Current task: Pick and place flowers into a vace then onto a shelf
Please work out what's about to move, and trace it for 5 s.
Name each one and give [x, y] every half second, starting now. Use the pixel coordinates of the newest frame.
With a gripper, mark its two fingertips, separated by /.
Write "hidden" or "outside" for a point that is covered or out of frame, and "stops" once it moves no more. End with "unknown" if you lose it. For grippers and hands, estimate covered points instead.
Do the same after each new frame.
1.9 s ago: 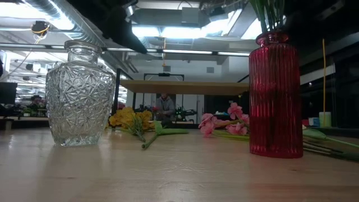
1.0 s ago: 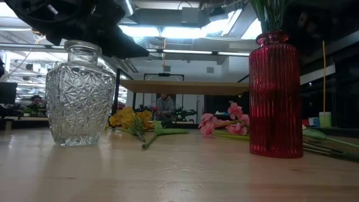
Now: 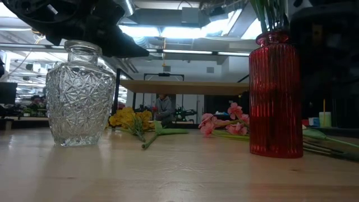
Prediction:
pink flower bunch: [259, 130] [259, 130] [259, 130] [258, 130] [249, 129] [231, 127] [221, 116] [223, 85] [230, 55] [223, 24] [208, 17]
robot's left gripper: [149, 54]/[149, 54] [149, 54]/[149, 54] [149, 54]/[149, 54] [149, 54]/[149, 54] [149, 54]/[149, 54] [149, 54]/[149, 54] [149, 54]/[149, 54] [149, 54]/[149, 54] [149, 54]/[149, 54] [149, 54]/[149, 54] [154, 36]/[154, 36]
robot's right gripper: [290, 104]/[290, 105] [290, 112]/[292, 118] [286, 128]/[290, 134] [281, 135]/[285, 141] [277, 134]/[282, 140] [275, 136]/[276, 137] [270, 123]/[270, 123] [269, 88]/[269, 88] [259, 59]/[259, 59] [236, 31]/[236, 31] [212, 19]/[212, 19]

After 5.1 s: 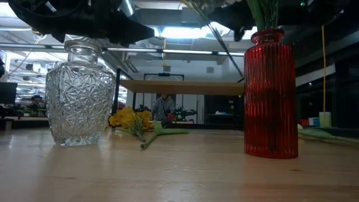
pink flower bunch: [205, 16] [192, 14] [176, 20] [171, 20] [172, 21] [172, 22] [170, 22] [158, 19] [147, 17] [140, 15] [136, 14]
robot's left gripper: [155, 33]/[154, 32] [158, 16]/[157, 9] [162, 14]/[162, 7] [163, 13]/[163, 6] [175, 15]/[175, 9] [174, 10]/[174, 7] [173, 11]/[173, 11] [160, 6]/[160, 6] [145, 2]/[145, 2] outside outside
robot's right gripper: [208, 15]/[208, 15] [193, 11]/[193, 11] [169, 5]/[169, 5] outside outside [168, 2]/[168, 2] [168, 1]/[168, 2] [168, 1]/[168, 2] [175, 0]/[174, 4] outside outside

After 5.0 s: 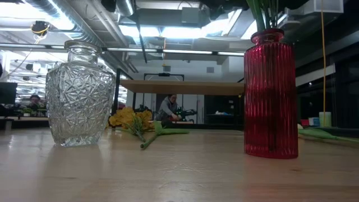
pink flower bunch: [136, 14] [115, 11] [100, 8] [87, 7] [84, 10] [91, 14] [96, 19] [100, 24] [103, 27] stops
robot's left gripper: outside outside outside outside outside outside [102, 1]/[102, 1] [102, 14]/[104, 8] outside outside [83, 8]/[83, 8]
robot's right gripper: outside outside outside outside outside outside outside outside/[189, 1] [192, 0]/[192, 2] [211, 13]/[211, 13] [229, 4]/[229, 4]

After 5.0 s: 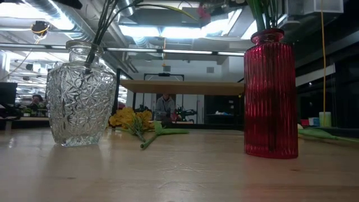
pink flower bunch: [104, 28] [104, 28] [104, 28] [104, 28] [104, 28] [104, 28] [104, 28] [104, 28] [96, 29] [84, 29] [84, 29]
yellow flower bunch: [132, 122] [132, 122] [132, 122] [132, 122] [132, 122] [132, 122] [132, 123] [132, 123] [137, 122] [147, 112] [152, 88]
clear patterned glass vase: [81, 95] [81, 95] [81, 95] [81, 95] [81, 95] [81, 95] [81, 95] [81, 95] [71, 94] [56, 94] [56, 94]
robot's left gripper: [83, 8]/[83, 8] [97, 30]/[97, 30] [121, 45]/[121, 45] [135, 54]/[135, 53] [132, 87]/[138, 84] [127, 98]/[140, 94] [131, 114]/[144, 110] [123, 130]/[137, 129] [129, 130]/[132, 129] [138, 115]/[139, 115] [143, 98]/[143, 98]
robot's right gripper: [229, 4]/[229, 4] [230, 22]/[230, 23] [230, 27]/[230, 27] [233, 36]/[233, 36] [236, 44]/[236, 44] [235, 54]/[235, 54] [235, 56]/[235, 56] [235, 57]/[235, 57] stops

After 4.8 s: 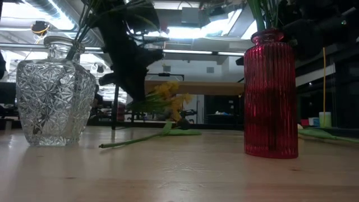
yellow flower bunch: [153, 103] [150, 66] [148, 30] hidden hidden hidden [61, 2] [56, 2] [55, 4] [64, 6] [79, 9]
dark tulip with green stem: [158, 134] [154, 135] [151, 136] stops
robot's left gripper: [142, 102]/[142, 102] [149, 85]/[149, 85] [148, 33]/[148, 33] [127, 2]/[127, 2] outside outside outside outside outside outside outside
robot's right gripper: [237, 61]/[237, 61] [236, 59]/[236, 59] [234, 53]/[234, 53] [233, 50]/[233, 50] [232, 45]/[232, 45] [232, 44]/[231, 44] [232, 44]/[231, 45] [231, 42]/[231, 43] [232, 42]/[232, 42] [235, 38]/[235, 38] [237, 35]/[237, 35]

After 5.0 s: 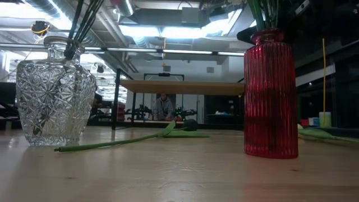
yellow flower bunch: [79, 9] [81, 12] [73, 22] [67, 27] [63, 31] [66, 32] stops
robot's left gripper: outside outside outside outside outside outside outside outside [58, 12]/outside outside outside

